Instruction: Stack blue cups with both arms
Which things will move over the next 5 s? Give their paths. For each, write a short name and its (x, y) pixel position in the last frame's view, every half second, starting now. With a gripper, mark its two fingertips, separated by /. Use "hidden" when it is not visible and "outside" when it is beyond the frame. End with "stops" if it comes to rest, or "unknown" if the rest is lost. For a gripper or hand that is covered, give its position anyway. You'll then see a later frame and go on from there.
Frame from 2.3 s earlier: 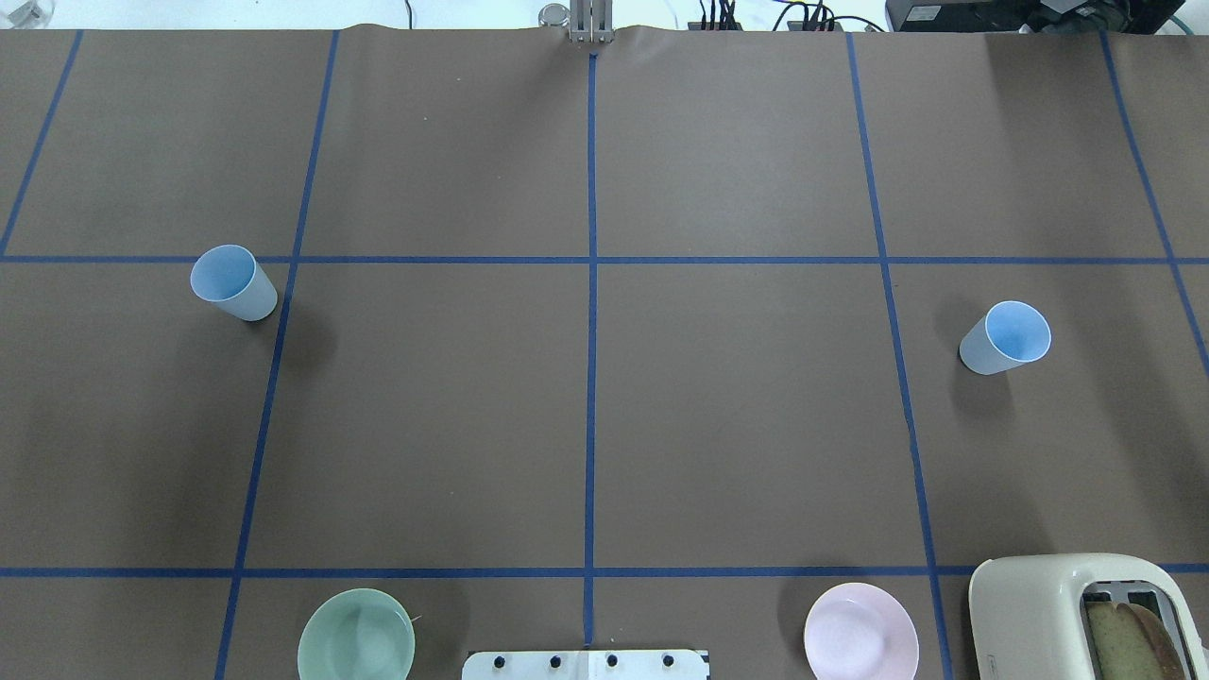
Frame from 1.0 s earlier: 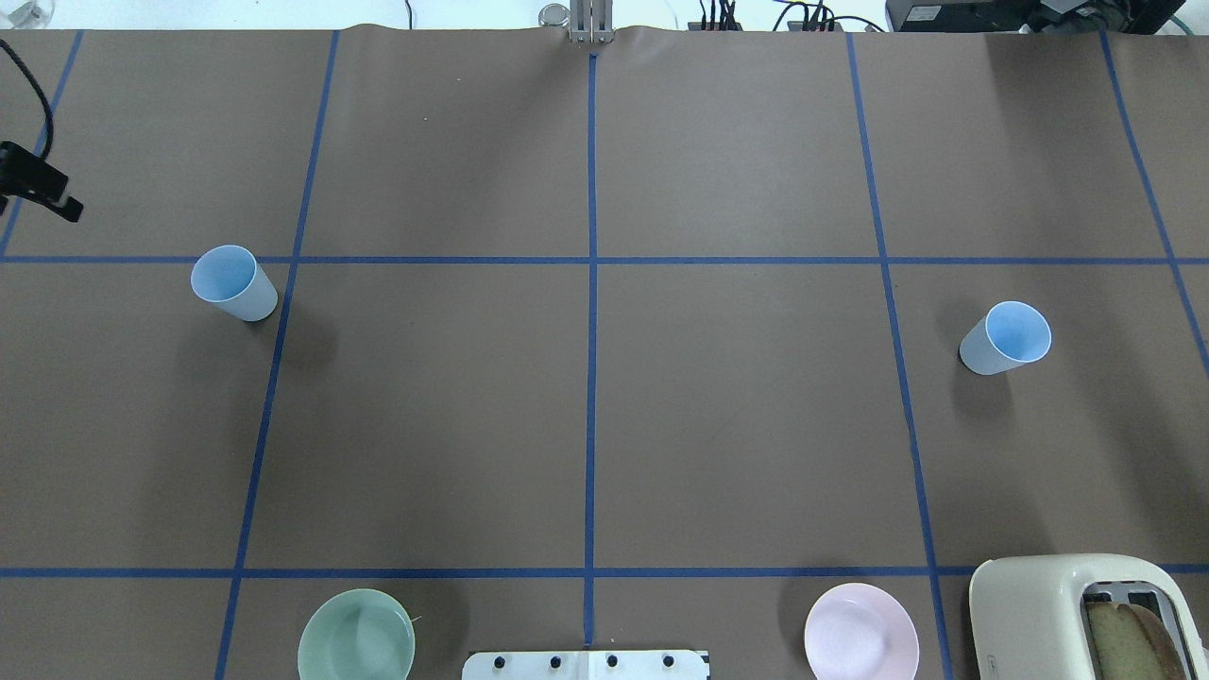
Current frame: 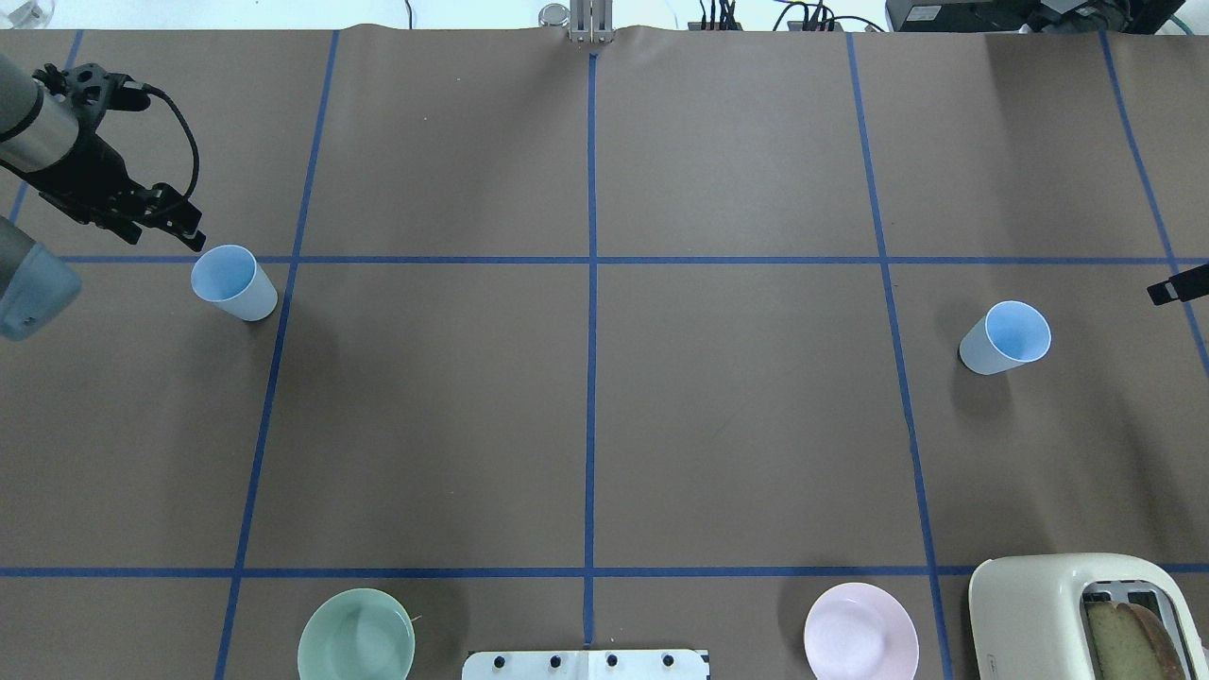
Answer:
light blue cup: (232, 281) (232, 281) (232, 281) (232, 281) (240, 281) (292, 265) (383, 277) (489, 309) (544, 340) (575, 353) (581, 356)
robot's left gripper: (136, 235)/(198, 243) (167, 247)/(225, 255) (178, 256)/(225, 262) (194, 274)/(231, 280) (219, 281)/(221, 281) (254, 263)/(255, 264) (370, 283)/(372, 282) (463, 315)/(465, 314) (514, 347)/(516, 347) (545, 356)/(547, 356) (553, 361)/(555, 361)
robot's right gripper: (1158, 294)/outside (1136, 323)/(1195, 299) (1096, 326)/(1150, 303) (1056, 330)/(1108, 309) (1042, 331)/(1093, 310) (1022, 330)/(1064, 312) (1020, 330)/(1058, 314) (1024, 334)/(1060, 317) (1030, 333)/(1050, 324) (1037, 329)/(1040, 328) (1034, 312)/(1035, 312)

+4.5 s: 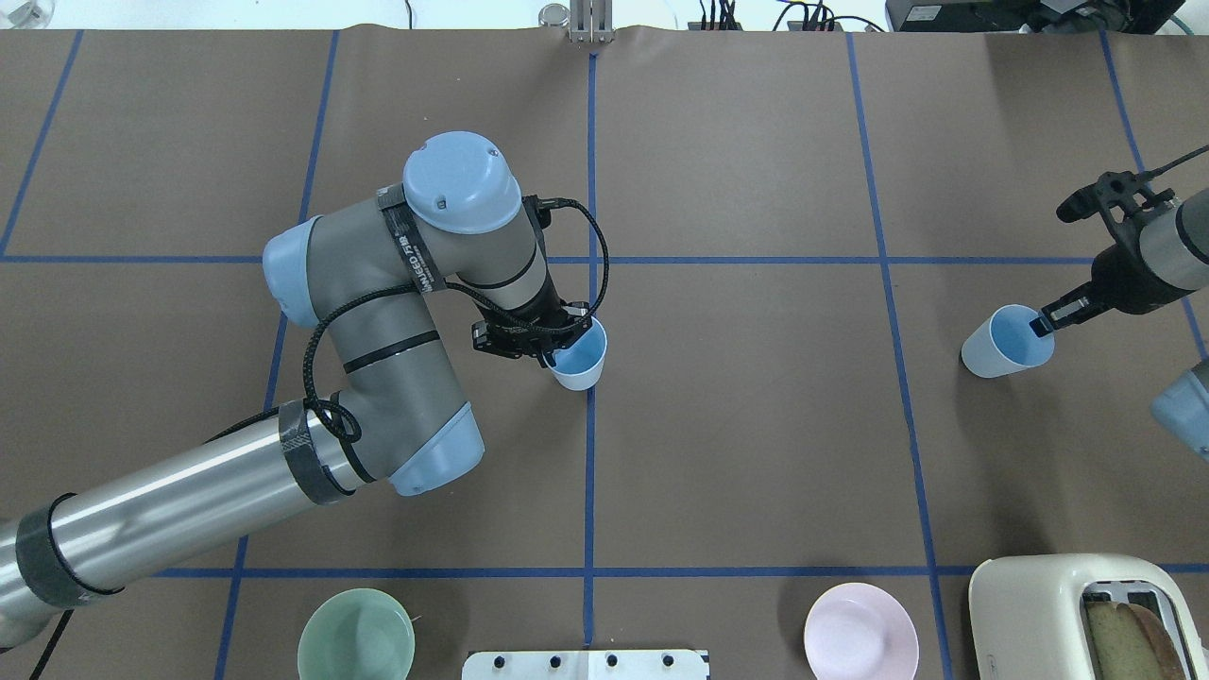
light blue cup: (1007, 340) (1004, 320) (976, 282) (941, 238) (859, 234) (743, 281) (646, 306) (603, 327) (588, 331) (578, 334) (580, 343)
robot's left gripper: (546, 357)/(548, 356) (553, 361)/(555, 361) (551, 361)/(565, 358) (520, 344)/(588, 334) (458, 300)/(529, 291) (377, 257)/(447, 254) (302, 242)/(368, 249) (278, 245)/(343, 256) stops
robot's right gripper: (1037, 329)/(1040, 328) (1033, 311)/(1035, 310) (1019, 275)/(1020, 274) (974, 225)/(976, 224) (890, 222)/(892, 221) (774, 269)/(776, 268) (676, 296)/(678, 296) (635, 316)/(638, 315) (613, 317)/(615, 316) stops

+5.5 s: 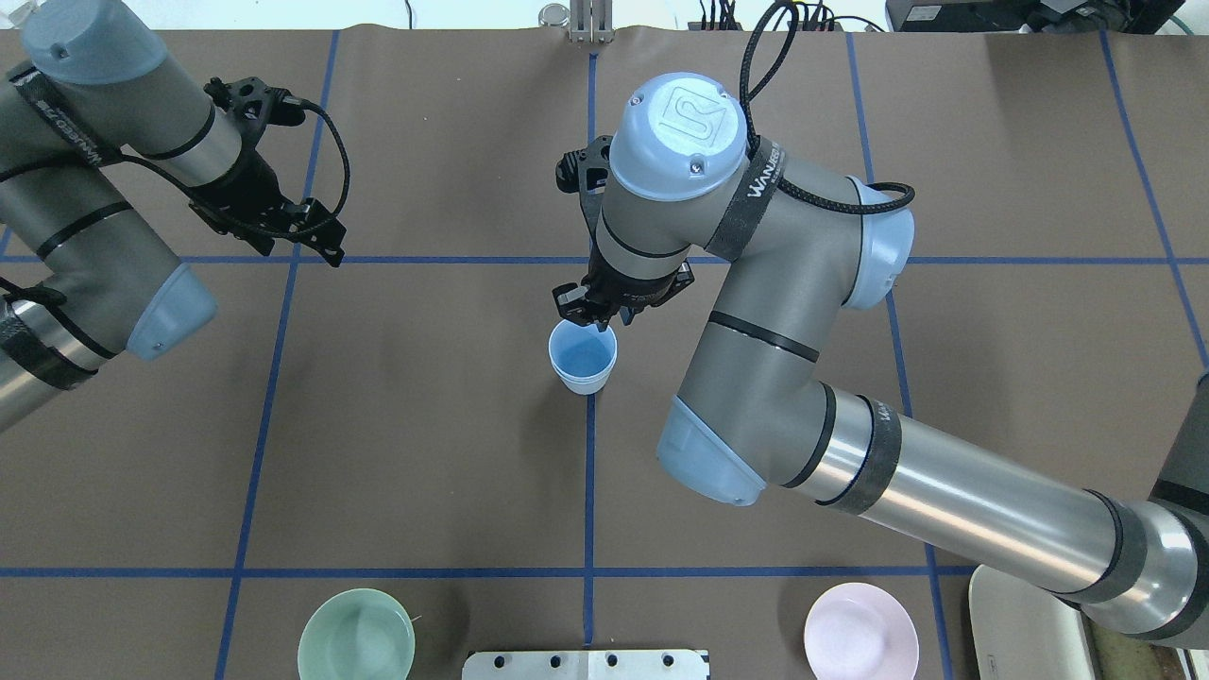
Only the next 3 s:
robot's left gripper: (273, 247)/(337, 258) (261, 234)/(326, 243) (200, 185)/(266, 198) (72, 119)/(139, 142) outside outside outside
robot's right gripper: (607, 322)/(618, 320) (587, 308)/(656, 290) (751, 198)/(829, 190) (942, 124)/(1025, 117) (1150, 136)/outside outside outside

